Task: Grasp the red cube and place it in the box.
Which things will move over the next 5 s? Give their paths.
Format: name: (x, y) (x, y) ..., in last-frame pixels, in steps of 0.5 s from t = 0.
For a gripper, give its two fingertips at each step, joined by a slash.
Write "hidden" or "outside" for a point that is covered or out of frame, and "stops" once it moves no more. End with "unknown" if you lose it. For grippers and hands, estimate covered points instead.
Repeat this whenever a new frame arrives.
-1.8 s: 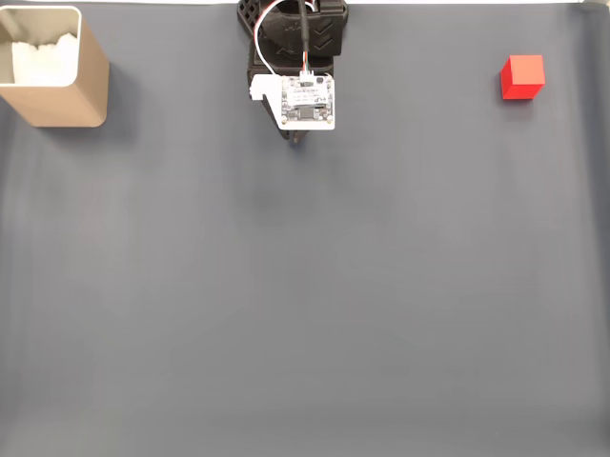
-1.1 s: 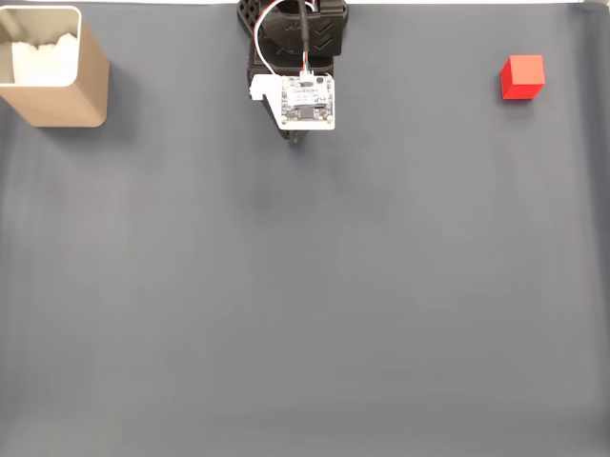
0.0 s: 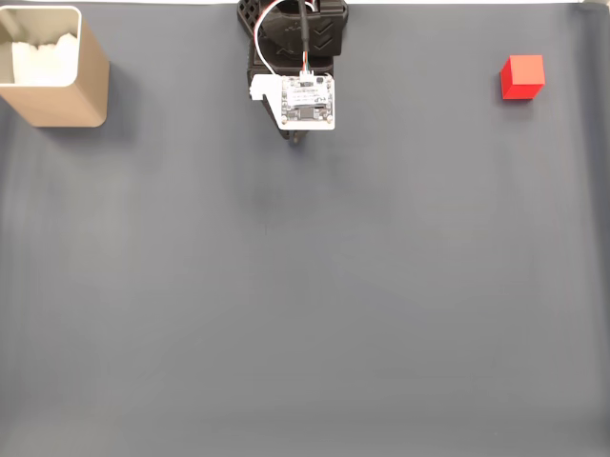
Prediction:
black robot gripper: (287, 138)/(295, 141) (287, 138)/(295, 141) (287, 138)/(295, 141) (287, 138)/(295, 141) (287, 138)/(295, 141) (287, 138)/(295, 141) (301, 151)/(310, 153) (315, 165)/(325, 166) (385, 143)/(394, 139) (449, 99)/(456, 91) (482, 61)/(488, 51)

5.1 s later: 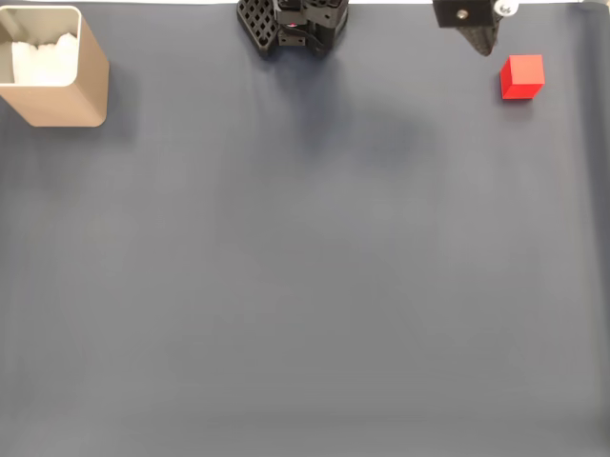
black robot gripper: (486, 54)/(491, 45) (498, 29)/(499, 15) (509, 39)/(505, 7) (513, 56)/(507, 7) (511, 82)/(510, 23) (518, 89)/(516, 30) (522, 91)/(520, 35) (523, 95)/(520, 40) (521, 95)/(519, 43) (518, 94)/(518, 46) (519, 94)/(518, 55)

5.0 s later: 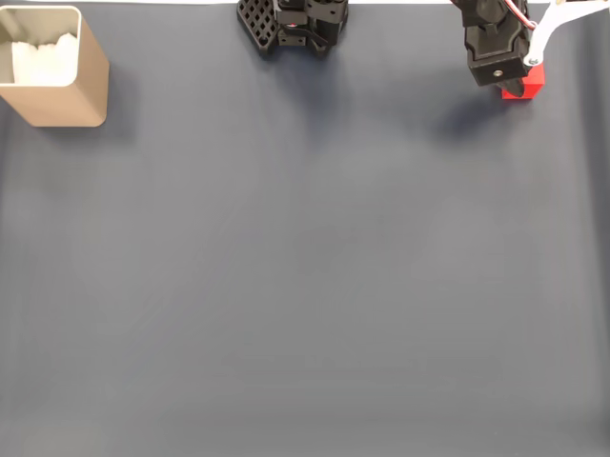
red cube: (522, 77) (520, 79) (484, 119) (447, 160) (347, 190) (202, 173) (117, 132) (71, 94) (25, 55) (9, 30) (10, 22)
black robot gripper: (519, 94)/(518, 55) (518, 93)/(520, 63) (474, 132)/(492, 105) (429, 171)/(464, 146) (323, 194)/(372, 188) (181, 165)/(229, 186) (101, 118)/(137, 153) (62, 79)/(82, 117) (22, 40)/(28, 81) (8, 16)/(8, 56) (10, 8)/(10, 46)

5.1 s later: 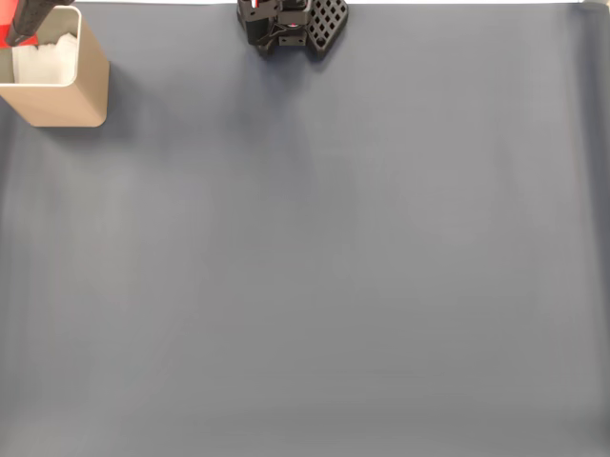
red cube: (10, 21) (12, 27) (19, 29) (42, 52) (57, 67) stops
black robot gripper: (10, 7)/(10, 45) (11, 13)/(12, 53) (17, 15)/(20, 55) (21, 14)/(39, 78) (23, 12)/(48, 93) (23, 12)/(45, 93) (33, 51)/(36, 60) (81, 141)/(88, 150) (181, 210)/(193, 215) (284, 199)/(297, 200) (296, 186)/(307, 187)

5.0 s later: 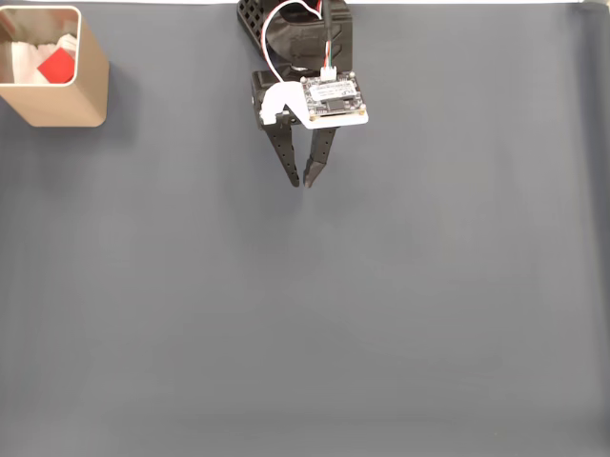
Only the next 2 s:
black robot gripper: (296, 186)/(307, 187) (291, 178)/(301, 179) (290, 153)/(299, 155) (289, 142)/(298, 145) (289, 139)/(297, 142)

